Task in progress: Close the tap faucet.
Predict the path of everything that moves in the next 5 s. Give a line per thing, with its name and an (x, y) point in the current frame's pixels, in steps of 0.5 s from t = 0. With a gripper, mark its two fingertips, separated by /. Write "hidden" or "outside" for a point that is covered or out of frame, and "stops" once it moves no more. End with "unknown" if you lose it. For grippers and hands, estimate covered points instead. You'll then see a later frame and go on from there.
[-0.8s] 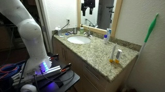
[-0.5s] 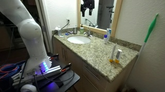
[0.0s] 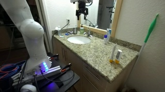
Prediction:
black two-finger gripper: (78, 20)/(85, 19) (78, 22)/(85, 22) (79, 22)/(85, 23) (80, 23)/(86, 24) (82, 24)/(86, 25) (83, 25)/(88, 27) (85, 26)/(89, 28) (86, 26)/(90, 28) (86, 27)/(90, 29) (86, 27)/(89, 29) (87, 28)/(89, 29)

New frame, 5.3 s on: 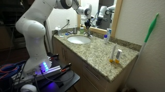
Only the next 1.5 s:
black two-finger gripper: (87, 29)/(88, 29) (86, 30)/(87, 31) (85, 31)/(86, 32) (82, 32)/(87, 33)

